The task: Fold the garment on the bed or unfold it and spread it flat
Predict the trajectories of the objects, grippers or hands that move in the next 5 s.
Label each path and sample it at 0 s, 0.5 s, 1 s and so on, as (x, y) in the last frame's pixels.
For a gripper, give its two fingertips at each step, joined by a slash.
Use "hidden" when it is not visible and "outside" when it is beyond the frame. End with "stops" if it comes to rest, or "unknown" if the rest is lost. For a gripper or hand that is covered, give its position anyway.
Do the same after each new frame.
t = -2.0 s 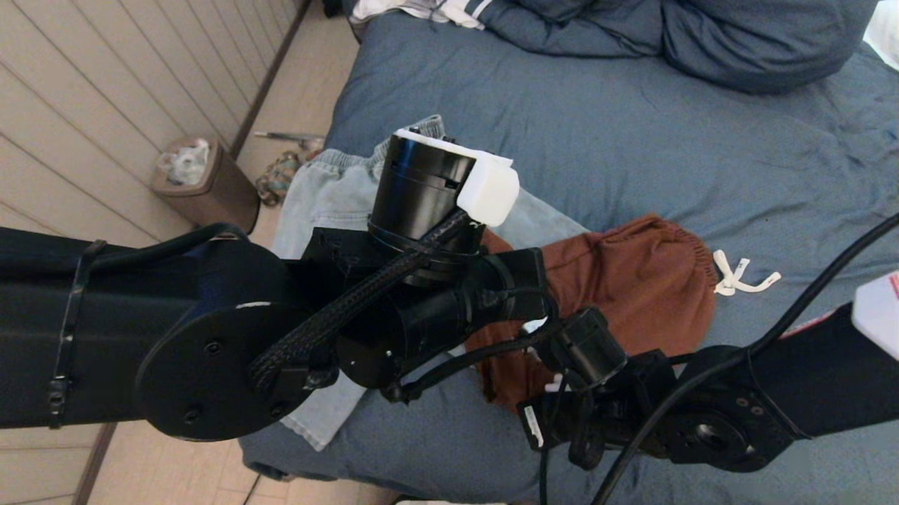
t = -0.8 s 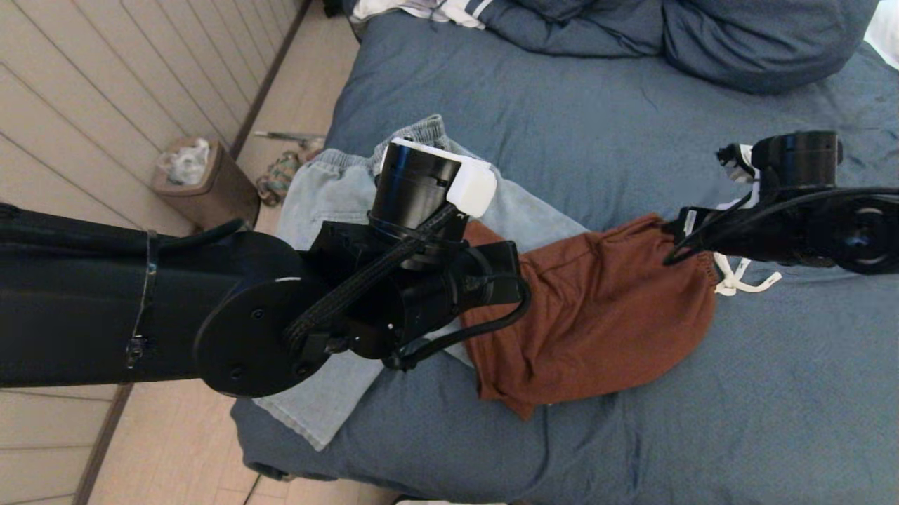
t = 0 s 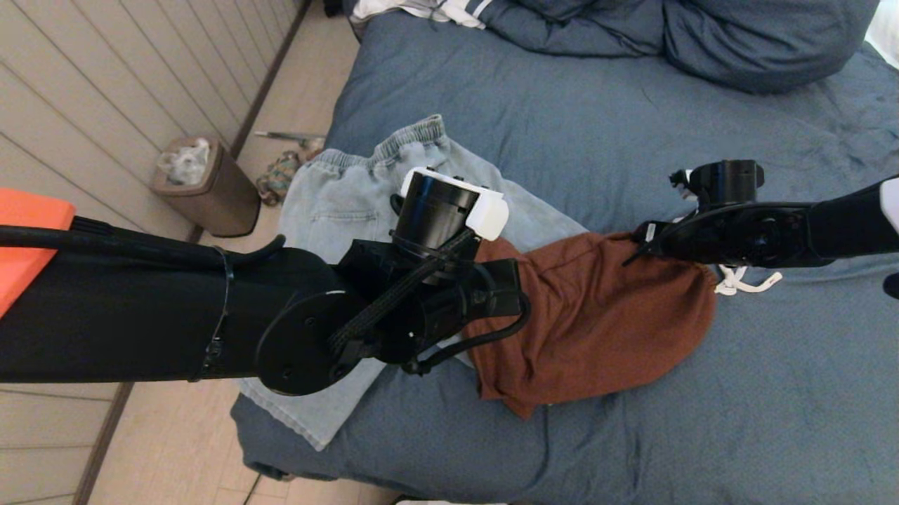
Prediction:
brown drawstring shorts: (587, 316) (591, 310) (604, 284) (615, 258) (614, 278) (611, 286) (609, 288) (605, 273) (601, 252) (597, 230) (587, 196)
robot's left gripper: (496, 279)/(498, 279) (496, 279)/(497, 279) (493, 267)/(495, 267) (493, 267)/(495, 266) (489, 273)/(497, 272) (459, 246)/(501, 241) (455, 248)/(501, 243) (488, 249)/(489, 249) (485, 221)/(487, 221) (438, 129)/(440, 128) outside
robot's right gripper: (634, 241)/(663, 245) (667, 225)/(674, 226) (690, 162)/(698, 164) (705, 116)/(714, 117) (698, 166)/(707, 167) (691, 187)/(700, 187) (687, 192)/(696, 192) (686, 193)/(695, 193) (705, 171)/(714, 172) (756, 160)/(766, 161) (844, 136)/(854, 137)

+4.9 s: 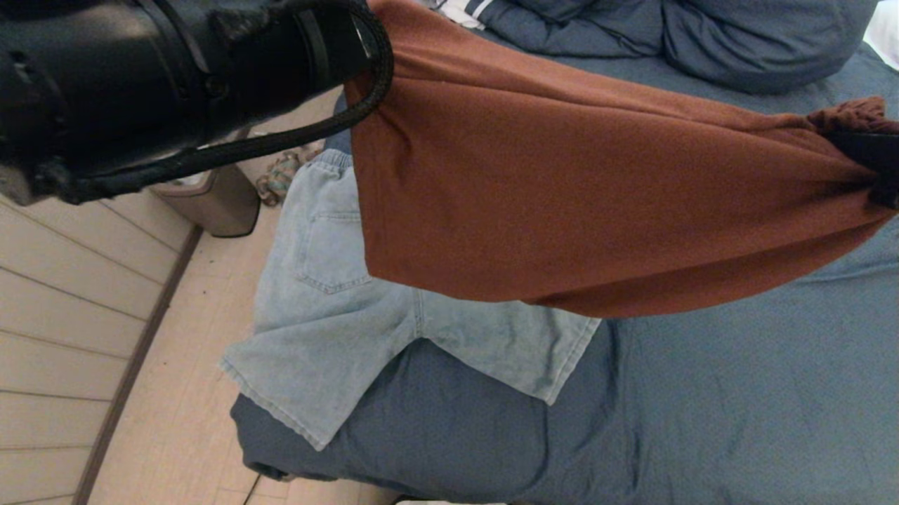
brown drawstring shorts: (583, 182) (599, 237) (628, 358) (596, 346) (579, 347) stops
robot's left gripper: (370, 25)/(372, 24) (391, 42)/(394, 41) (471, 237)/(473, 237) (467, 260)/(468, 260) (447, 253)/(479, 253) (413, 230)/(468, 225) (445, 249)/(510, 247) (461, 268)/(530, 270) (466, 262)/(540, 265) (479, 269)/(539, 272) (491, 273)/(493, 273)
robot's right gripper: (819, 136)/(830, 137) (863, 192)/(874, 192) (793, 293)/(804, 292) (714, 279)/(723, 278) (686, 275)/(734, 274) (684, 265)/(749, 266) (681, 272)/(754, 272) (675, 279)/(749, 279) stops

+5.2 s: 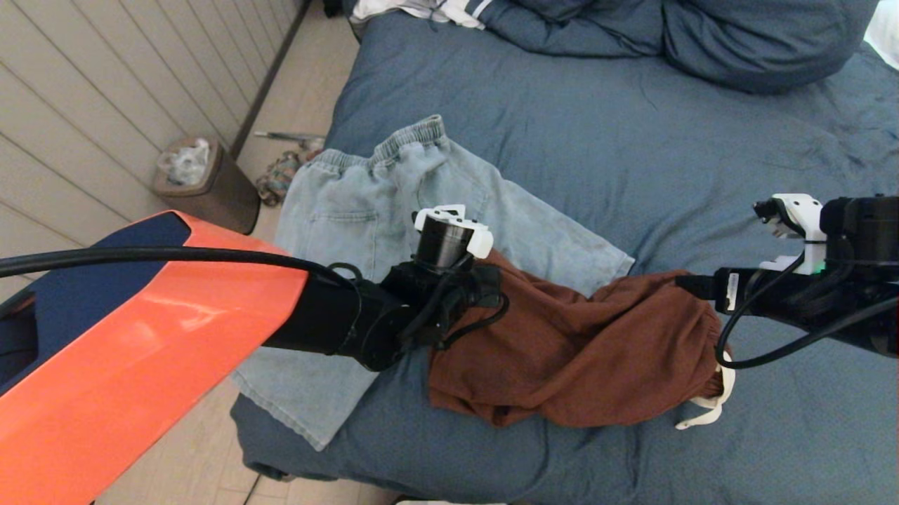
brown drawstring shorts: (575, 344) (575, 343) (575, 342) (575, 333) (576, 321) (591, 292) (608, 265) (598, 250) (566, 225) (569, 215) (616, 227)
robot's left gripper: (478, 271)/(479, 271) (470, 242)/(471, 242) (473, 240)/(475, 240) (476, 244)/(478, 244) (472, 218)/(474, 218) (454, 170)/(456, 169) (390, 91)/(392, 91) (326, 25)/(328, 24) outside outside outside
robot's right gripper: (674, 280)/(748, 281) (672, 278)/(746, 278) (649, 288)/(716, 288) (650, 305)/(690, 305) (682, 276)/(689, 276) (746, 238)/(754, 239) (815, 221)/(824, 220) (830, 227)/(837, 225) (799, 246)/(803, 241) (751, 207)/(754, 204) (833, 162)/(829, 163)

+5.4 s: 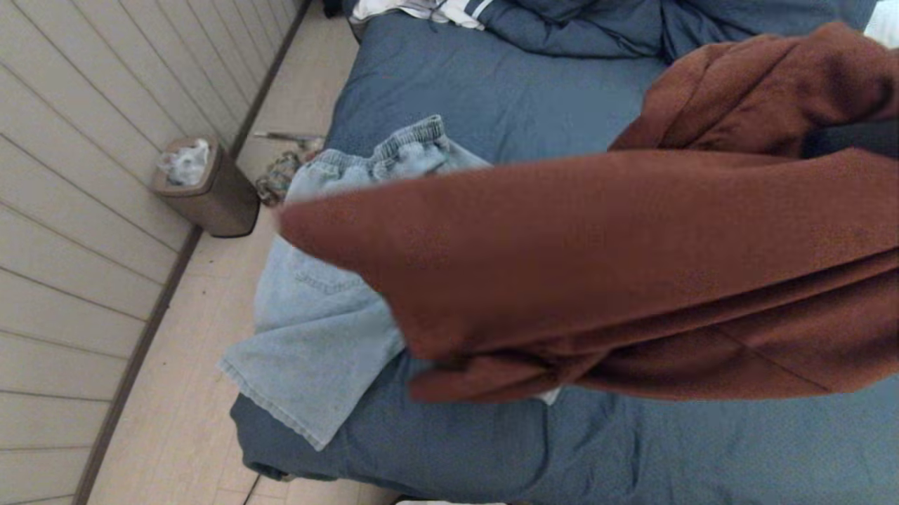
brown drawstring shorts: (653, 236) (677, 252) (685, 229) (724, 247) (763, 266) (786, 269) (715, 248) (583, 321) (570, 338) (556, 356) (553, 358)
robot's left gripper: outside outside outside outside outside outside (401, 92)/(404, 91) (428, 139)/(431, 138) (437, 158)/(440, 158) (441, 171)/(444, 170) (446, 177)/(448, 177)
robot's right gripper: (811, 131)/(808, 136) (679, 164)/(686, 167) (777, 88)/(784, 91) outside outside outside (747, 128)/(754, 128) (526, 242)/(533, 240) (443, 295)/(473, 282) (436, 330)/(488, 303) (410, 313)/(468, 290)

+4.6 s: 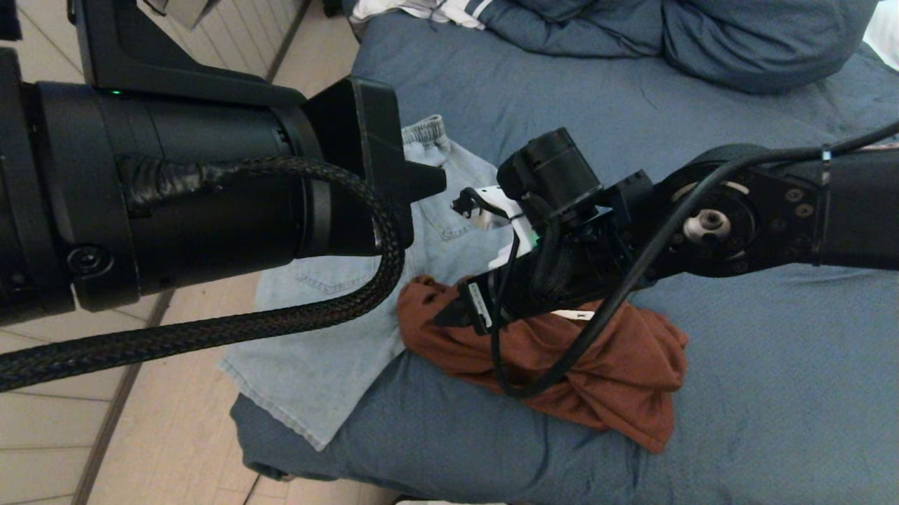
robot's left gripper: (442, 172)/(444, 171) (447, 179)/(450, 178) (451, 184)/(454, 184) (456, 190)/(458, 190) (434, 282)/(436, 282) (440, 317)/(456, 317) (425, 293)/(472, 293) (398, 265)/(458, 263) (408, 290)/(471, 292) (431, 320)/(499, 329) (435, 318)/(504, 327)
robot's right gripper: (431, 325)/(486, 299) (411, 322)/(469, 298) (455, 432)/(513, 389) (472, 402)/(527, 364) (548, 263)/(556, 261) (531, 277)/(555, 270) (508, 286)/(553, 271) (510, 295)/(562, 279) (506, 305)/(560, 287) stops

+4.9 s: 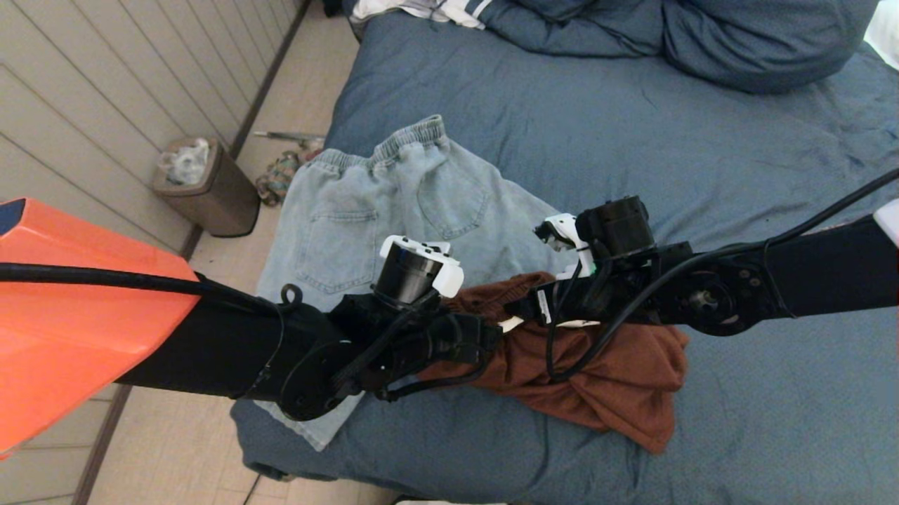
brown drawstring shorts: (553, 356) (553, 356) (553, 355) (553, 352) (553, 352) (553, 352) (553, 352) (550, 338) (545, 321) (513, 279) (492, 224)
robot's left gripper: (436, 320)/(505, 329) (418, 304)/(483, 308) (412, 302)/(475, 305) (429, 285)/(503, 290) (425, 293)/(495, 298) (417, 305)/(480, 308) (430, 310)/(468, 313) (446, 291)/(449, 291) (431, 225)/(434, 225) (401, 165)/(406, 165) (338, 95)/(344, 94)
robot's right gripper: (503, 309)/(558, 290) (509, 307)/(552, 293) (529, 295)/(533, 294) (521, 285)/(525, 283) (521, 285)/(526, 283) (522, 286)/(527, 284) (523, 285)/(528, 283) (522, 280)/(527, 279) (545, 231)/(551, 230) (577, 177)/(583, 176) (632, 131)/(639, 129)

